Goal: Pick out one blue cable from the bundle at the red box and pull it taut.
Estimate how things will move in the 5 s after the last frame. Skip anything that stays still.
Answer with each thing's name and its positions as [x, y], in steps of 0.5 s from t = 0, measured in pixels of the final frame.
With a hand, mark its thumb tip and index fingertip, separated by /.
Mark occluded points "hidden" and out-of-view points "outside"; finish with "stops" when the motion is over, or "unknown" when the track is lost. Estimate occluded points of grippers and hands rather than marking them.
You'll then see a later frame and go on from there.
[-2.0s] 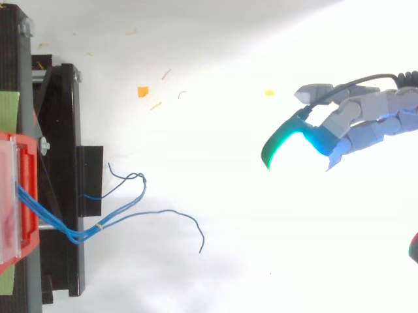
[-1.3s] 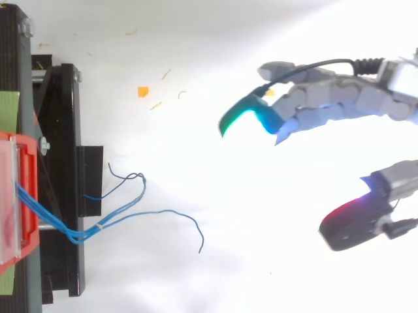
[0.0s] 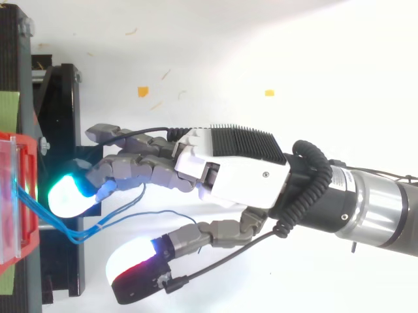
blue cable: [114, 223] [114, 223] [113, 228] [114, 234] [120, 243] [127, 253] [141, 248] [133, 228] [121, 207] [119, 207] [111, 222]
pair of blue cables: [102, 222] [102, 222] [101, 226] [103, 231] [106, 239] [116, 250] [122, 246] [117, 231] [111, 215] [108, 215] [104, 225]
robot hand with glowing fingertips: [110, 274]/[66, 212] [116, 270]/[76, 217] [112, 281]/[71, 236] [108, 282]/[72, 252] [106, 275]/[80, 264] [110, 274]/[91, 284] [115, 295]/[95, 296] [113, 278]/[93, 270] [109, 256]/[90, 240] [109, 248]/[91, 230] [109, 241]/[93, 226]

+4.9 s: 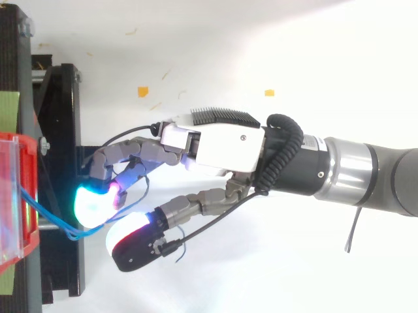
blue cable: [110, 221] [115, 227] [120, 233] [123, 234] [149, 217] [151, 198] [156, 192] [157, 194] [159, 197] [159, 198] [158, 200]
pair of blue cables: [103, 224] [106, 229] [108, 233] [110, 234] [125, 218] [129, 203] [132, 200] [132, 203] [132, 207] stops
robot hand with glowing fingertips: [110, 241]/[93, 224] [107, 243]/[92, 238] [104, 246]/[91, 252] [103, 246]/[91, 259] [123, 228]/[113, 244] [136, 205]/[130, 219] [138, 204]/[134, 215] [141, 210]/[137, 218] [144, 217]/[140, 222] [143, 216]/[140, 222] [142, 213]/[140, 222]

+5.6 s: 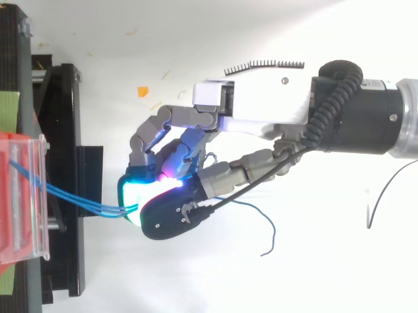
blue cable: [157, 202] [158, 203] [154, 209] [144, 213] [144, 209] [153, 213] [147, 214] stops
pair of blue cables: [131, 210] [132, 213] [133, 218] [135, 219] [136, 221] [135, 219] [135, 222] stops
robot hand with glowing fingertips: [140, 209]/[140, 221] [142, 213]/[140, 223] [147, 223]/[143, 227] [155, 226]/[151, 226] [166, 234]/[158, 226] [178, 245]/[161, 227] [163, 230]/[157, 227] [158, 226]/[157, 228] [160, 228]/[159, 228] [162, 230]/[159, 228] [162, 231]/[158, 228]

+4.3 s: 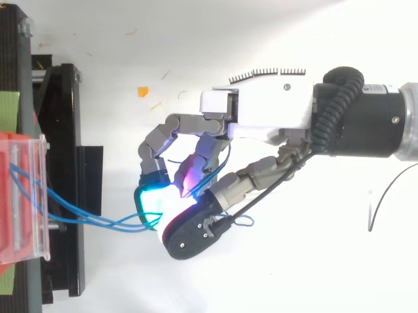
blue cable: [146, 213] [145, 214] [144, 215] [144, 216] [144, 217] [143, 218] [142, 217] [141, 217] [140, 220] stops
pair of blue cables: [136, 228] [135, 226] [135, 227] [134, 230] [135, 234] [136, 238] [136, 241] [135, 242] [134, 245] [131, 247] [129, 248]
robot hand with glowing fingertips: [161, 230]/[159, 228] [162, 231]/[159, 228] [159, 227]/[158, 228] [154, 222]/[157, 229] [157, 226]/[158, 231] [162, 233]/[159, 233] [166, 237]/[162, 233] [174, 242]/[165, 232] [187, 252]/[168, 231] [167, 237]/[163, 233] [161, 230]/[162, 233]

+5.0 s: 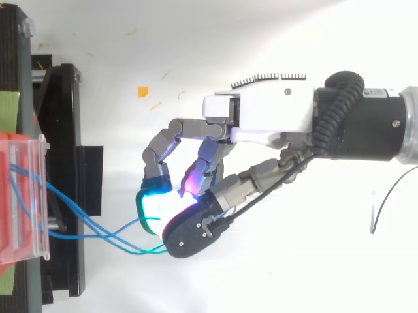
blue cable: [138, 220] [138, 218] [138, 218] [142, 223] [145, 228] [145, 231] [135, 225] [131, 227] [128, 228] stops
pair of blue cables: [129, 248] [128, 248] [128, 248] [124, 255] [121, 261] [114, 269] [97, 280] [95, 283] [92, 286] stops
robot hand with glowing fingertips: [161, 230]/[162, 233] [163, 232]/[162, 233] [163, 234]/[163, 233] [180, 235]/[180, 233] [196, 236]/[197, 233] [204, 238]/[204, 234] [179, 246]/[174, 239] [172, 251]/[165, 243] [165, 256]/[156, 248] [161, 259]/[150, 250] [161, 259]/[150, 250]

